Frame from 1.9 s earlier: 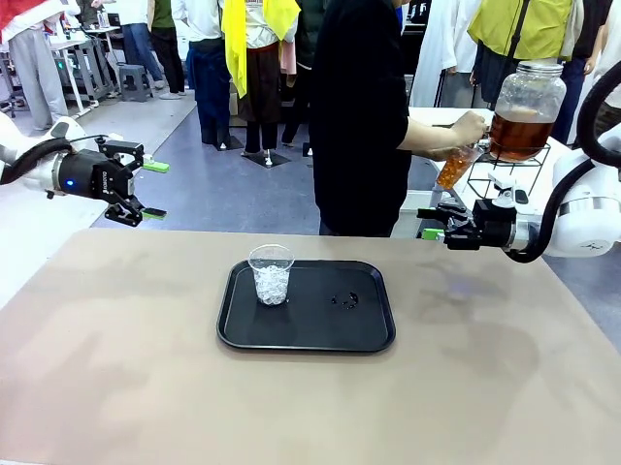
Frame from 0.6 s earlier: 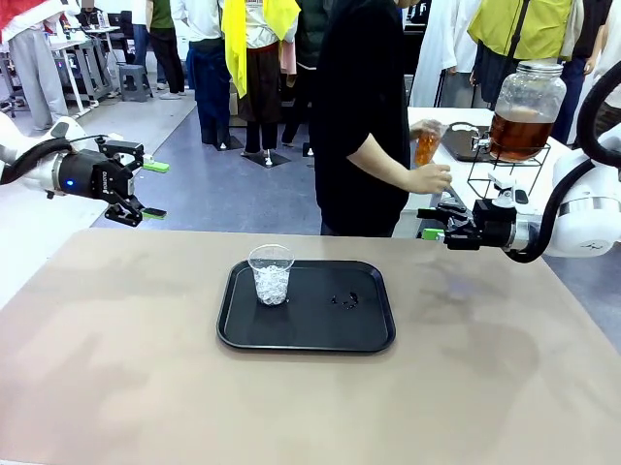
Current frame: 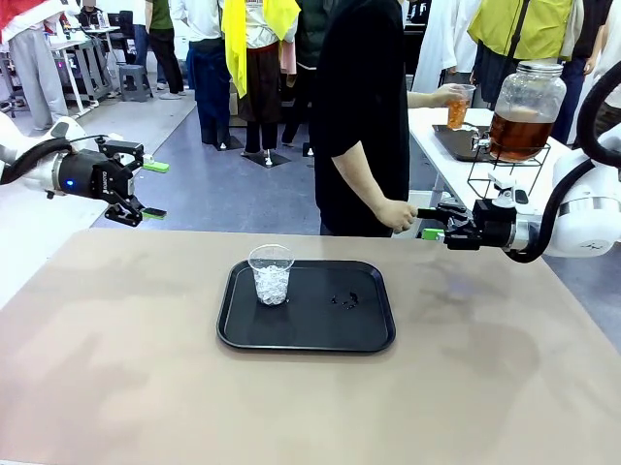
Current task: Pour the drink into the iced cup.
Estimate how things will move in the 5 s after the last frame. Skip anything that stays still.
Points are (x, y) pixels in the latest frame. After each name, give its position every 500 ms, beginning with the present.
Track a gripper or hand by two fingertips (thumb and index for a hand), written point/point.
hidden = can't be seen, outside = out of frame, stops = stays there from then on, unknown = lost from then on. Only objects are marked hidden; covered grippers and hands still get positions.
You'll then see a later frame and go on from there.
plastic cup of iced tea: (459, 106) (472, 115) stops
hand on the left: (416, 210)/(412, 220) (398, 228)/(392, 235) (380, 235)/(374, 243) (368, 237)/(362, 247) (350, 237)/(344, 249) (341, 237)/(335, 249) (326, 236)/(320, 248) (303, 235)/(296, 247) (279, 233)/(272, 246) (258, 233)/(251, 246) (261, 232)/(250, 244)
hand on the right: (464, 96)/(467, 91) (476, 106)/(478, 101) (473, 111)/(475, 105) (463, 113)/(470, 106) outside outside outside outside (377, 221)/(381, 230) (368, 235)/(375, 242) (371, 235)/(379, 243)

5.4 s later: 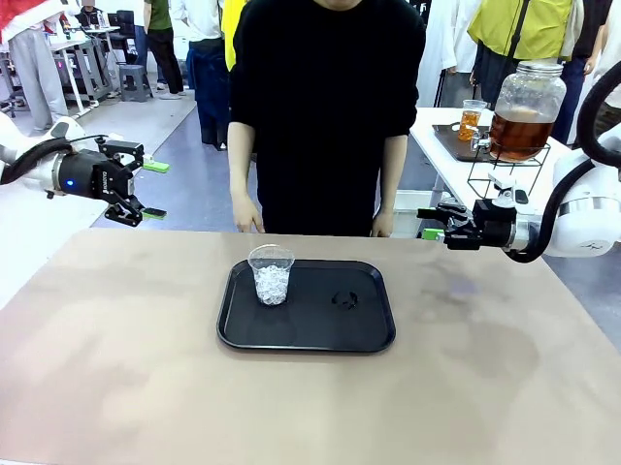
hand on the left: (263, 232)/(249, 242) (257, 197)/(261, 212) (270, 231)/(276, 256) (266, 230)/(273, 255) (267, 225)/(273, 250) (268, 220)/(273, 245) (270, 216)/(272, 244) stops
hand on the right: (375, 235)/(381, 244) (371, 235)/(378, 244) (358, 234)/(365, 243) (355, 234)/(362, 243) (365, 234)/(372, 244) (375, 234)/(382, 244) (381, 235)/(387, 245) stops
robot's left gripper: (168, 172)/(166, 214) (168, 172)/(166, 214) (168, 172)/(166, 214) (168, 172)/(166, 214) (168, 172)/(166, 213) (167, 170)/(173, 199) (160, 179)/(172, 198) (159, 181)/(171, 197) (163, 211)/(178, 201) (175, 230)/(185, 209) (176, 230)/(185, 210)

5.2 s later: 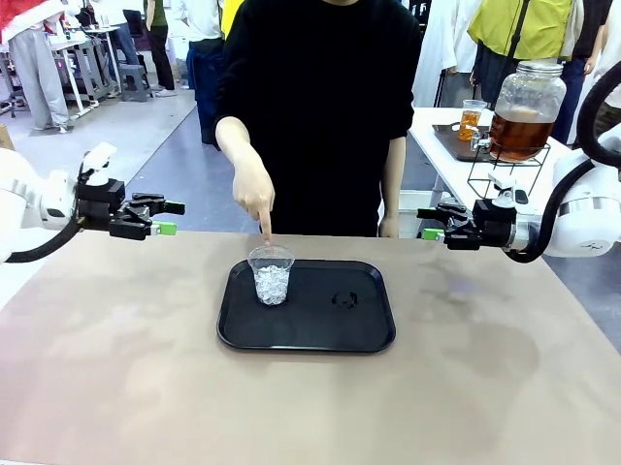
hand on the left: (268, 213)/(268, 244) (269, 214)/(269, 245) (269, 215)/(269, 246) (271, 216)/(271, 248) (271, 217)/(271, 249) (272, 217)/(271, 249) (273, 212)/(271, 242) (269, 208)/(265, 230) (261, 213)/(255, 223) (261, 220)/(259, 226) (262, 221)/(260, 226)
robot's left gripper: (176, 230)/(185, 210) (193, 253)/(203, 226) (204, 271)/(211, 244) (217, 276)/(224, 248) (218, 277)/(225, 250) (218, 278)/(225, 251) (227, 279)/(233, 253) (233, 278)/(238, 253) (240, 281)/(244, 256) (246, 285)/(250, 261) (253, 284)/(257, 260)

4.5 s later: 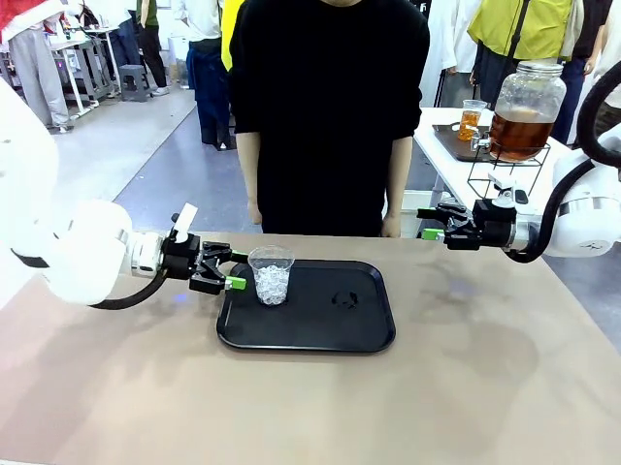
clear plastic cup with ice: (272, 275) (272, 275) (272, 275) (272, 275) (273, 275) (274, 275) (275, 274) (277, 262) (289, 224) (292, 207) (291, 211)
robot's left gripper: (246, 285)/(250, 261) (253, 284)/(257, 260) (260, 287)/(265, 262) (267, 290)/(272, 265) (272, 287)/(275, 263) (276, 286)/(277, 261) (281, 283)/(281, 265) (283, 268)/(283, 250) (296, 231)/(295, 215) (298, 215)/(296, 200) (298, 219)/(296, 204)

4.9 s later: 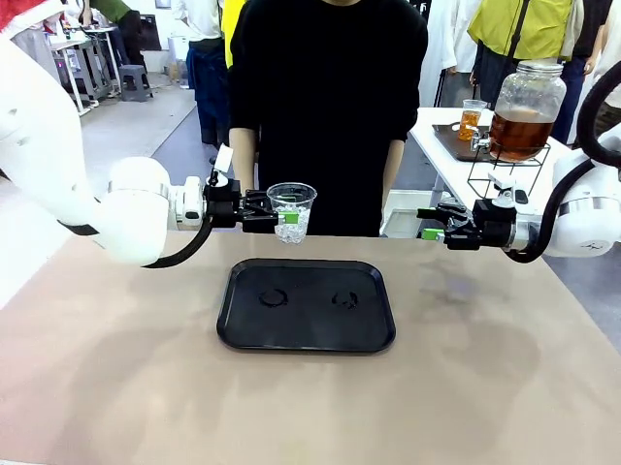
hand on the left: (258, 226)/(251, 232) (278, 204)/(267, 218) (310, 190)/(282, 197) (321, 189)/(289, 196) (317, 190)/(287, 200) (314, 192)/(286, 204) (313, 193)/(287, 206) (314, 193)/(288, 207) (313, 185)/(287, 200) stops
robot's left gripper: (298, 219)/(296, 204) (298, 219)/(296, 204) (298, 219)/(296, 204) (298, 219)/(296, 204) (298, 219)/(296, 204) (298, 218)/(296, 204) (298, 218)/(296, 204) (298, 219)/(296, 203) (285, 226)/(282, 206) (254, 230)/(254, 209) (216, 241)/(222, 216)

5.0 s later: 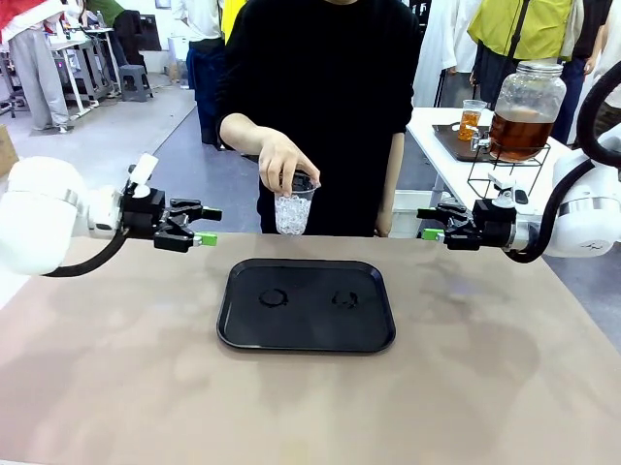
clear plastic cup with ice: (293, 203) (292, 205) (303, 213) (347, 207) (405, 183) (443, 169) (453, 169) (463, 169) stops
hand on the left: (317, 182)/(287, 196) (316, 185)/(287, 198) (324, 193)/(299, 205) (364, 187)/(355, 199) (417, 169)/(422, 174) (454, 153)/(466, 156) (464, 142)/(473, 145) (475, 131)/(479, 135) (481, 126)/(484, 131) (485, 126)/(487, 131) (488, 125)/(490, 131)
hand on the right: (376, 232)/(380, 239) (376, 232)/(380, 239) (374, 231)/(378, 238) (373, 212)/(372, 220) (406, 182)/(409, 186) (431, 164)/(436, 164) (442, 165)/(450, 160) (453, 166)/(463, 157) (458, 166)/(469, 155) stops

